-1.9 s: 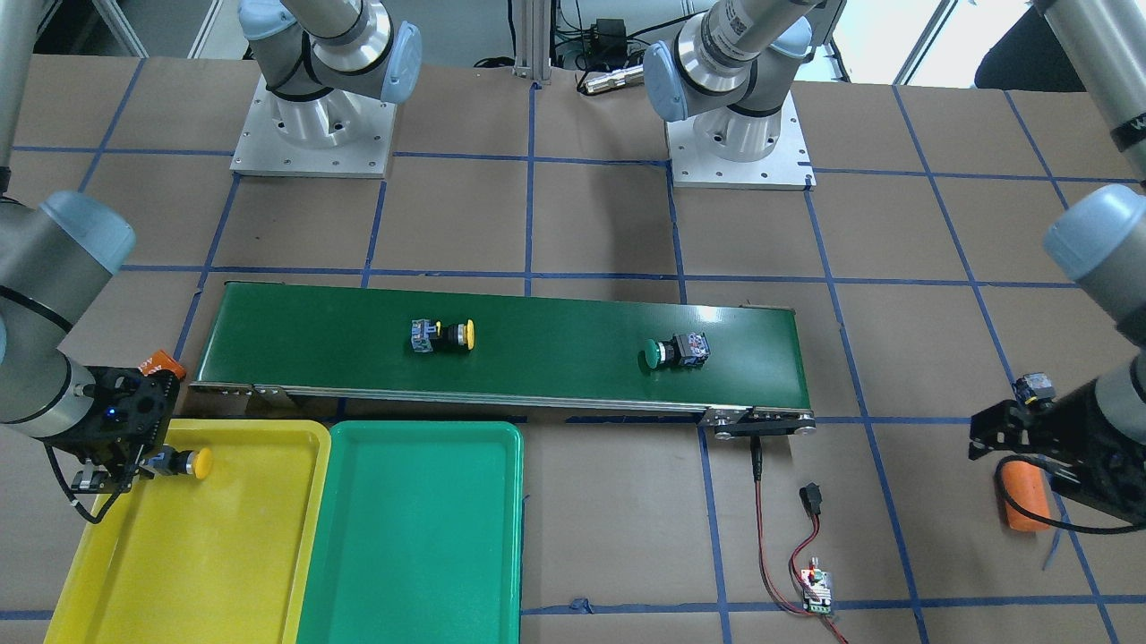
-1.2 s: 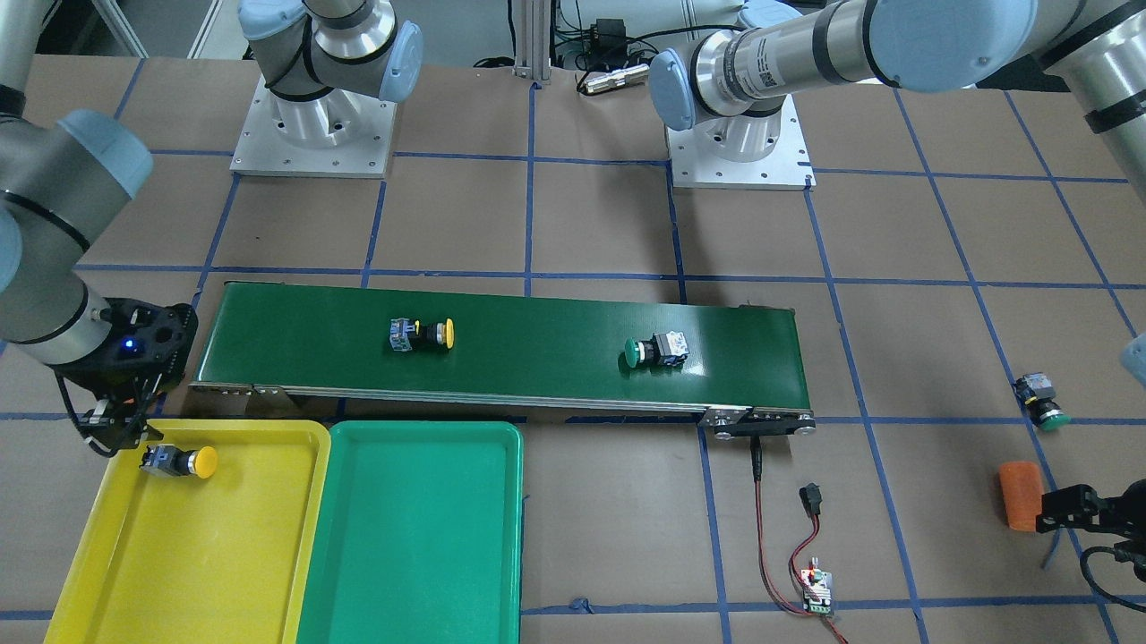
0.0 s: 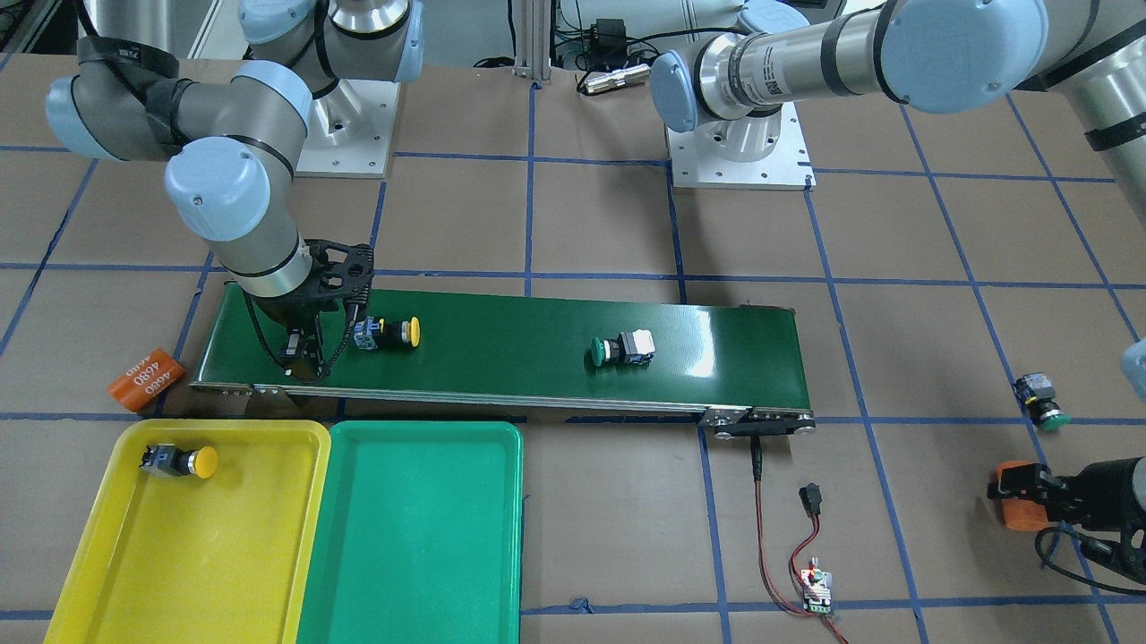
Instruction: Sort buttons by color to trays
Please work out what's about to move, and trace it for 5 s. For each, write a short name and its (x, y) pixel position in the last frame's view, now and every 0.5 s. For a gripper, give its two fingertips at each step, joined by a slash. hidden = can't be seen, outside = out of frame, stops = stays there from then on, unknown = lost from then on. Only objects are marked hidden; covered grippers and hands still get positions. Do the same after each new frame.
yellow push button: (387, 333) (374, 331) (361, 332) (349, 335) (318, 359) (264, 411) (209, 464) (224, 475) (235, 481) stops
green push button: (621, 349) (610, 348) (598, 347) (585, 346) (573, 345) (560, 345) (547, 345) (537, 344) (526, 343) (512, 343) (498, 342)
plain orange cylinder: (1022, 495) (1011, 486) (950, 451) (860, 399) (793, 367) (754, 358) (716, 349) (705, 348) (694, 347) (681, 346) (668, 346)
robot's left gripper: (1036, 514)/(991, 493) (1016, 505)/(988, 491) (983, 462)/(955, 443) (910, 411)/(885, 383) (770, 356)/(760, 321) (733, 350)/(727, 316) (709, 365)/(706, 332) (721, 373)/(710, 311) (899, 360)/(862, 297) (1007, 367)/(959, 313) (1038, 389)/(982, 345)
robot's right gripper: (331, 310)/(323, 369) (343, 308)/(333, 367) (351, 306)/(342, 363) (343, 322)/(339, 349) (318, 342)/(314, 364) (233, 417)/(223, 441) (208, 447)/(198, 472) (216, 450)/(207, 475) (229, 429)/(212, 477) (240, 367)/(224, 419) (281, 286)/(266, 344)

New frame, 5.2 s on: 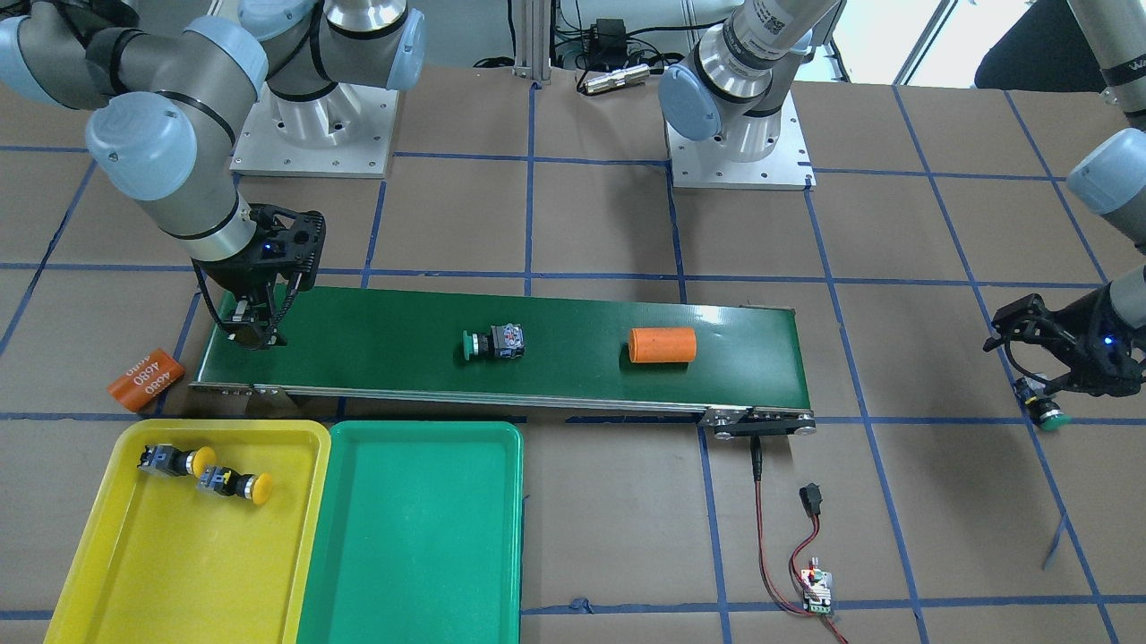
green push button: (492, 342) (481, 341) (470, 340) (457, 339) (445, 339) (432, 338) (421, 338) (410, 337) (398, 336) (382, 336) (370, 335)
green push button: (1040, 401) (1040, 401) (1040, 401) (1040, 401) (1040, 401) (1040, 401) (1029, 394) (1016, 385) (962, 371) (828, 345) (750, 334)
plain orange cylinder: (663, 345) (650, 344) (638, 344) (626, 343) (614, 342) (602, 342) (591, 341) (580, 340) (568, 340) (552, 340) (540, 339)
robot's left gripper: (1040, 389)/(985, 349) (1040, 391)/(984, 359) (1066, 392)/(1006, 364) (1067, 395)/(1012, 379) (1052, 400)/(1005, 391) (1039, 405)/(1013, 400) (1052, 403)/(1028, 399) (1033, 392)/(1007, 387) (950, 370)/(924, 366) (831, 342)/(807, 347) (736, 321)/(716, 335)
robot's right gripper: (295, 280)/(281, 339) (313, 281)/(302, 339) (315, 285)/(302, 343) (317, 289)/(302, 346) (318, 289)/(303, 346) (321, 290)/(306, 346) (349, 305)/(341, 361) (357, 310)/(350, 365) stops

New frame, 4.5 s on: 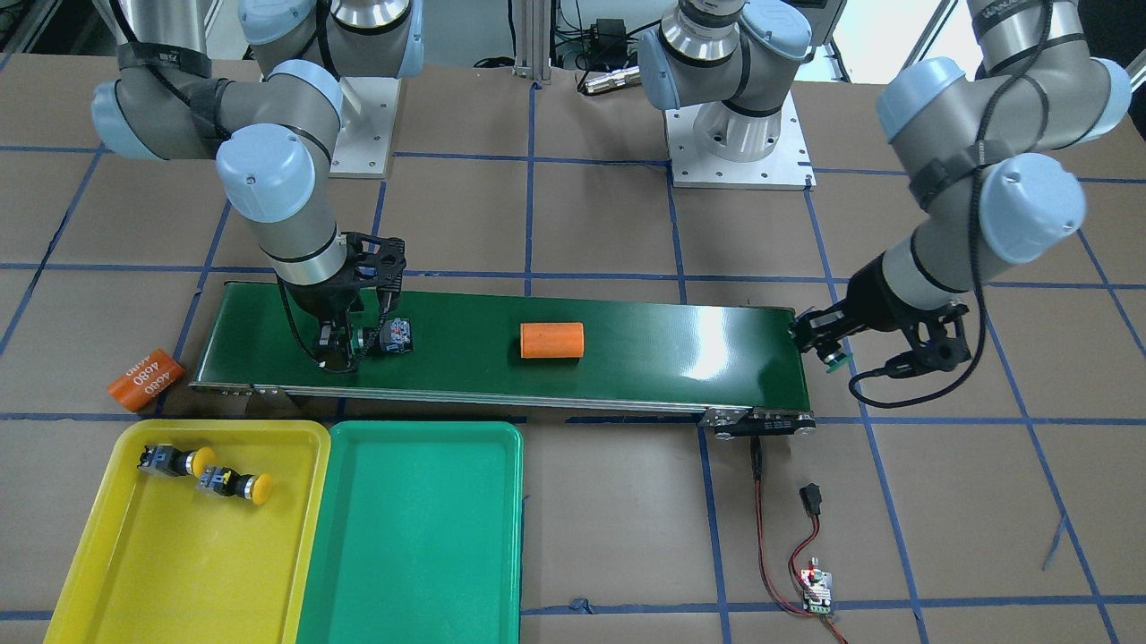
green push button: (381, 336) (369, 335) (358, 338) (347, 350) (347, 374) (364, 414) (381, 454) (390, 478) stops
green push button: (822, 343) (747, 334) (695, 332) (686, 346) (675, 354) (663, 354) (652, 354) (638, 354) (625, 354) (613, 353) (602, 352)
plain orange cylinder: (552, 340) (540, 339) (527, 338) (514, 338) (501, 338) (488, 337) (475, 337) (461, 336) (447, 334) (436, 334) (424, 334)
robot's left gripper: (826, 341)/(802, 347) (733, 320)/(713, 335) (697, 327)/(678, 342) (696, 347)/(675, 363) (723, 325)/(673, 355) (779, 260)/(705, 265) (809, 240)/(726, 238) (811, 248)/(727, 242) (815, 264)/(730, 260) stops
robot's right gripper: (358, 310)/(351, 366) (358, 310)/(351, 365) (356, 317)/(350, 362) (344, 330)/(341, 353) (331, 379)/(327, 405) (357, 426)/(354, 455) (355, 409)/(350, 470) (340, 373)/(332, 438) (305, 325)/(292, 385) (300, 302)/(285, 357) (301, 301)/(285, 356)

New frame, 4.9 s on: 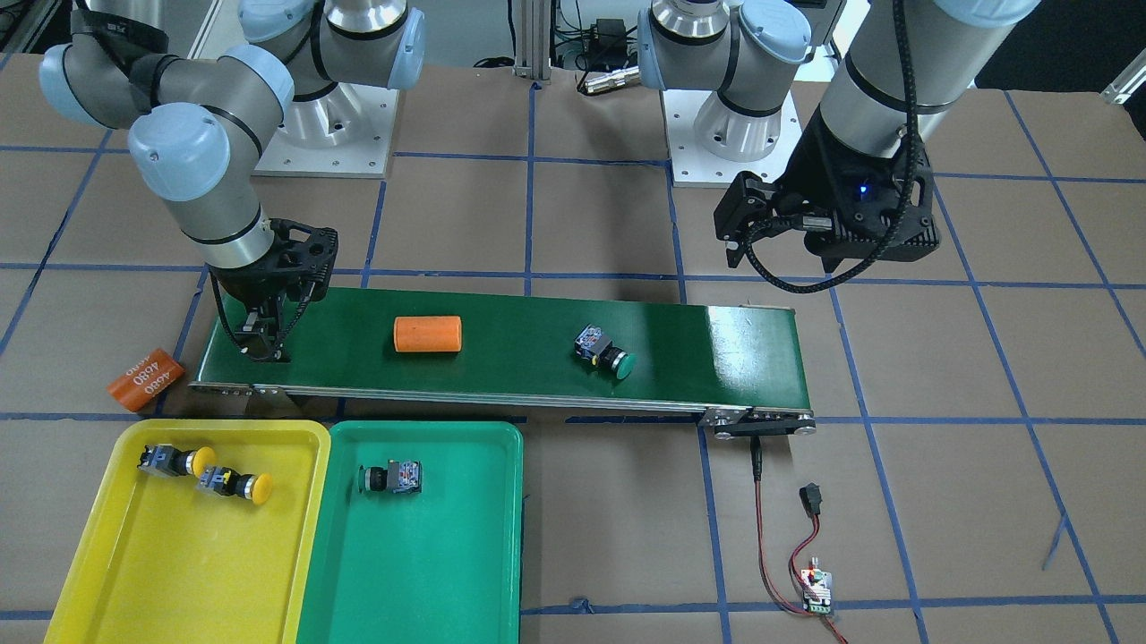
green push button: (603, 352) (590, 352) (576, 351) (562, 350) (548, 349) (534, 349) (520, 348) (507, 347) (493, 346) (479, 346) (466, 345)
plain orange cylinder: (426, 334) (412, 334) (397, 333) (383, 333) (369, 332) (356, 331) (342, 330) (329, 329) (315, 328) (301, 327) (286, 325)

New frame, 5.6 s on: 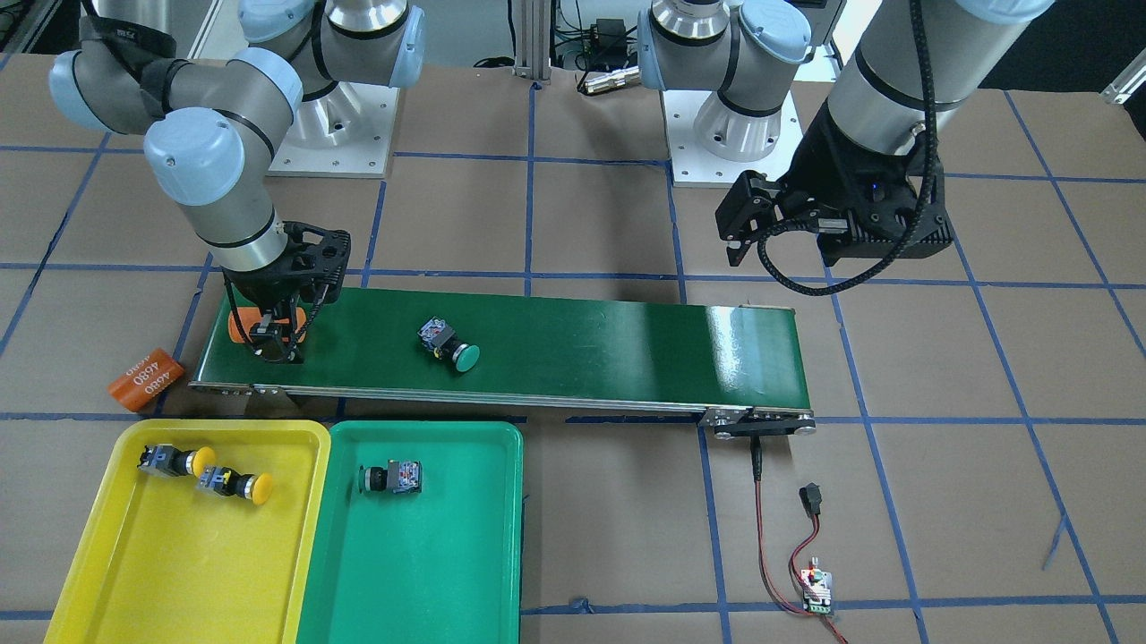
green push button: (449, 345) (435, 345) (421, 344) (407, 343) (394, 342) (380, 342) (367, 341) (353, 341) (340, 340) (329, 340) (318, 341)
plain orange cylinder: (267, 324) (252, 323) (237, 322) (221, 322) (203, 323) (191, 340) (188, 376) stops

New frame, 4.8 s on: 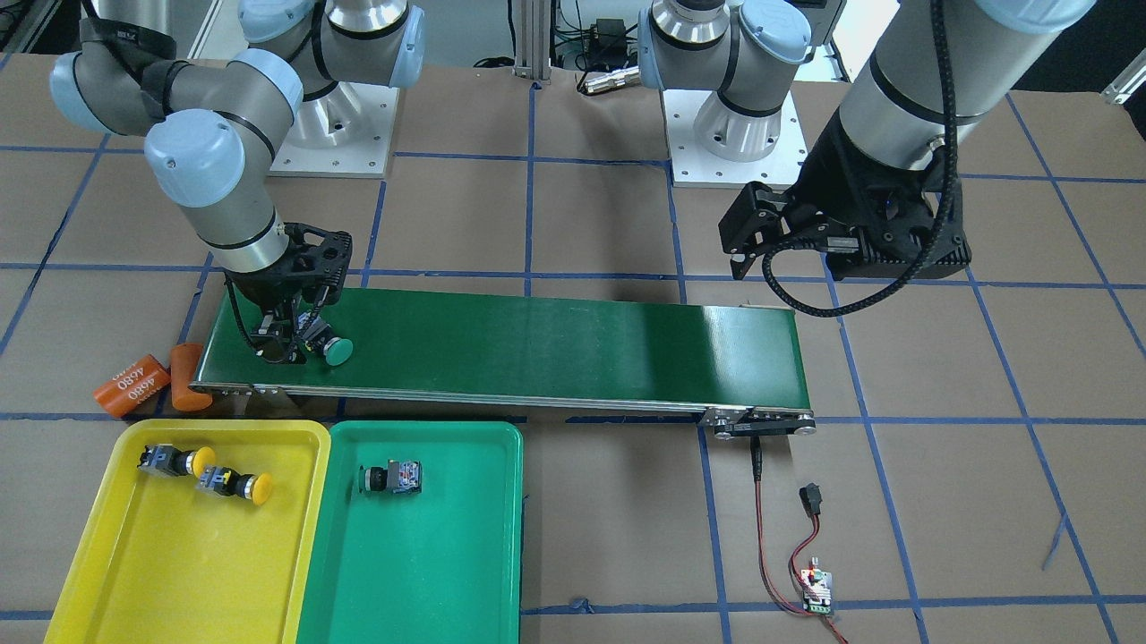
green push button: (322, 340) (313, 342) (303, 344) (328, 364) (384, 400) (439, 435) (466, 453) stops
robot's right gripper: (316, 303)/(301, 358) (316, 306)/(302, 358) (310, 323)/(301, 352) (320, 357)/(313, 387) (419, 398)/(424, 429) (460, 418)/(470, 449) (449, 405)/(467, 463) (422, 358)/(438, 419) (379, 234)/(388, 297) (342, 175)/(310, 238) (338, 185)/(250, 223)

